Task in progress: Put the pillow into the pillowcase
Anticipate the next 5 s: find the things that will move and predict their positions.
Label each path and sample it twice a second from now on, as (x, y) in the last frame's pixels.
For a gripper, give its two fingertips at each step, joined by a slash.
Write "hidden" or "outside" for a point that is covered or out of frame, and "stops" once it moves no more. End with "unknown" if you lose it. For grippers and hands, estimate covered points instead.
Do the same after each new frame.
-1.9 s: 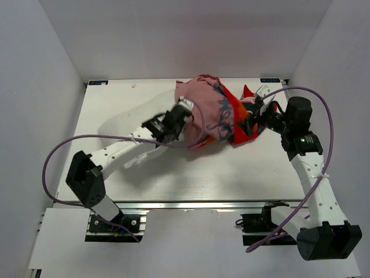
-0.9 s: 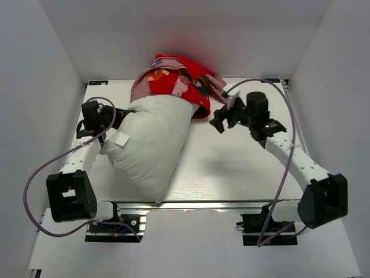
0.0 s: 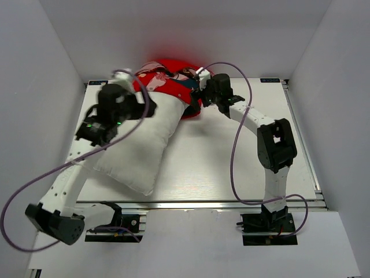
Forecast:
white pillow: (143, 132) (145, 131) (146, 130) (141, 114) (164, 106) (166, 118) (153, 137) (148, 143) stops
red and pink patterned pillowcase: (169, 85) (169, 84) (169, 83) (187, 81) (225, 92) (217, 87) (212, 104) (206, 112) (205, 112) (205, 112) (208, 114)
robot's left gripper: (137, 106)/(155, 105) (156, 121)/(173, 129) (155, 120)/(162, 123) (148, 113)/(148, 113) (157, 92)/(157, 92) (157, 114)/(157, 114) (149, 111)/(149, 111) (156, 133)/(156, 133) (154, 134)/(154, 134) stops
robot's right gripper: (190, 103)/(202, 93) (183, 104)/(195, 94) (194, 100)/(194, 99) (192, 84)/(192, 84) (189, 66)/(189, 65) (179, 62)/(179, 62) (181, 99)/(181, 99) (185, 127)/(194, 117) (225, 103)/(238, 96) (223, 106)/(233, 100) (236, 91)/(236, 91)

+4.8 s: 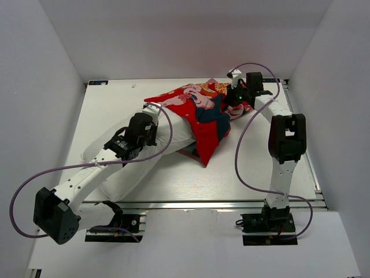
white pillow: (148, 144) (149, 143) (150, 142) (151, 142) (151, 142) (151, 142) (151, 145) (155, 151) (160, 156) (160, 157) (156, 152)
red and pink patterned pillowcase: (205, 112) (211, 116) (217, 119) (223, 123) (224, 123) (224, 123) (216, 125) (214, 128) (215, 128) (214, 126) (211, 124)
robot's left gripper: (153, 133)/(153, 133) (153, 133)/(153, 133) (153, 132)/(153, 132) (156, 133)/(156, 133) (158, 135)/(158, 135) (160, 136)/(160, 136) (158, 126)/(158, 126) (172, 131)/(172, 131) (155, 128)/(169, 131) (167, 152)/(181, 162) (157, 163)/(168, 172)
robot's right gripper: (225, 101)/(225, 101) (255, 67)/(255, 67) (249, 79)/(259, 72) (194, 131)/(204, 116) (187, 134)/(199, 124) (197, 128)/(197, 128) (162, 99)/(162, 99) (171, 114)/(171, 114) (174, 119)/(184, 108) (209, 118)/(221, 103) (214, 127)/(226, 113)

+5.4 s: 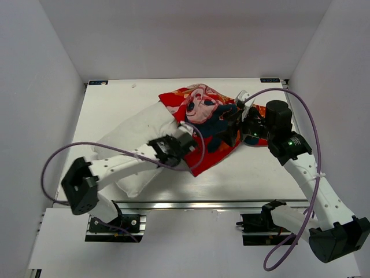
white pillow: (153, 141) (177, 124) (177, 125) (177, 126) (183, 124) (172, 127) (153, 134) (140, 135) (139, 135) stops
red and pink patterned pillowcase: (208, 122) (223, 102) (225, 101) (227, 101) (216, 87) (195, 83) (171, 87) (160, 88) (154, 89) stops
robot's left gripper: (166, 152)/(166, 152) (184, 112)/(184, 112) (189, 119)/(189, 119) (185, 119)/(185, 119) (179, 114)/(179, 114) (164, 120)/(164, 120) (130, 121)/(140, 115) (125, 115)/(141, 110) (138, 139)/(155, 139) (145, 136)/(145, 136) (147, 134)/(147, 134)
robot's right gripper: (215, 133)/(226, 119) (213, 130)/(227, 119) (198, 126)/(213, 114) (209, 119)/(213, 115) (178, 76)/(178, 76) (161, 110)/(161, 110) (153, 114)/(161, 101) (174, 119)/(182, 104) (170, 112)/(179, 98) (163, 119)/(170, 105) (161, 105)/(164, 100)

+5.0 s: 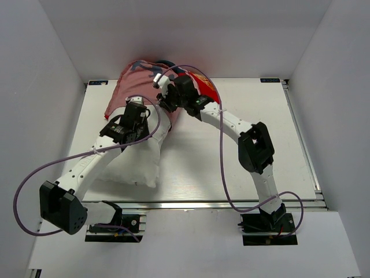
white pillow: (138, 133) (138, 131) (160, 121) (179, 133) (188, 123) (186, 129) (185, 126) (183, 120) (188, 105) (193, 101) (193, 101)
red and pink patterned pillowcase: (154, 89) (155, 88) (213, 115) (237, 116) (234, 100) (232, 103) (228, 103) (228, 101) (236, 93) (242, 85) (243, 85)
robot's left gripper: (147, 134)/(147, 134) (147, 130)/(147, 130) (161, 90)/(161, 90) (188, 135)/(188, 135) (196, 116)/(196, 116) (181, 125)/(190, 125) (192, 153)/(202, 161) (177, 149)/(178, 149) (185, 108)/(185, 108) (185, 86)/(185, 86) (185, 85)/(185, 85)
robot's right gripper: (161, 104)/(164, 101) (161, 110)/(161, 110) (171, 99)/(171, 99) (190, 112)/(190, 112) (190, 108)/(190, 108) (199, 121)/(207, 111) (218, 124)/(229, 109) (225, 131)/(238, 117) (230, 131)/(245, 119) (227, 129)/(242, 123) (208, 122)/(224, 119)

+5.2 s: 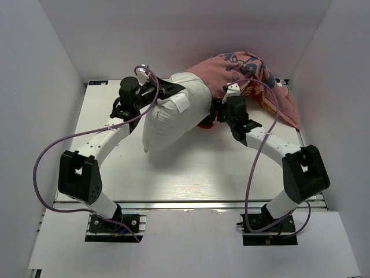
white pillow: (193, 101) (191, 103) (190, 120) (189, 131) (184, 133) (174, 131) (171, 131) (171, 130) (170, 127) (170, 124) (179, 115)
red and pink patterned pillowcase: (243, 85) (244, 84) (230, 89) (217, 94) (203, 91) (193, 92) (191, 93) (191, 93) (191, 92) (191, 90) (217, 90)
robot's left gripper: (184, 86)/(184, 86) (181, 94)/(181, 94) (177, 103)/(177, 103) (170, 117)/(170, 117) (164, 120)/(164, 120) (128, 119)/(139, 110) (163, 132)/(177, 134) (172, 152)/(187, 159) (177, 149)/(177, 149) (178, 143)/(178, 143) (178, 108)/(178, 108)
robot's right gripper: (212, 110)/(225, 109) (221, 99)/(221, 99) (175, 69)/(175, 69) (163, 108)/(163, 108) (146, 114)/(149, 113) (178, 102)/(187, 93) (200, 132)/(211, 118) (214, 125)/(227, 114) (204, 132)/(215, 121) (206, 123)/(208, 122) (182, 103)/(182, 103)

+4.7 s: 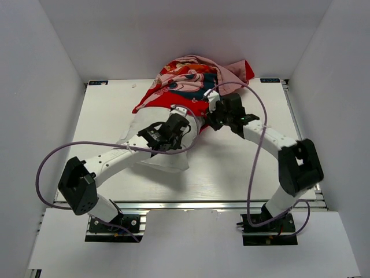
white pillow: (170, 123) (185, 110) (183, 116) (187, 114) (188, 119) (180, 120) (182, 121) (183, 122) (179, 118) (167, 109) (161, 108)
red and pink patterned pillowcase: (191, 89) (233, 90) (224, 98) (222, 99) (222, 94) (216, 93) (215, 95) (214, 96) (211, 94) (199, 84) (200, 82)
robot's left gripper: (175, 141)/(175, 141) (177, 83)/(177, 83) (168, 106)/(168, 106) (170, 99)/(170, 99) (176, 105)/(176, 105) (126, 114)/(136, 101) (120, 105)/(138, 100) (155, 121)/(175, 128) (142, 114)/(142, 114) (113, 99)/(131, 95) (132, 113)/(153, 118)
robot's right gripper: (206, 122)/(206, 122) (175, 81)/(175, 81) (167, 99)/(167, 99) (167, 79)/(167, 79) (168, 93)/(168, 93) (153, 107)/(154, 107) (149, 96)/(157, 87) (197, 110)/(206, 98) (203, 120)/(213, 107) (203, 121)/(214, 110) (187, 132)/(200, 123)

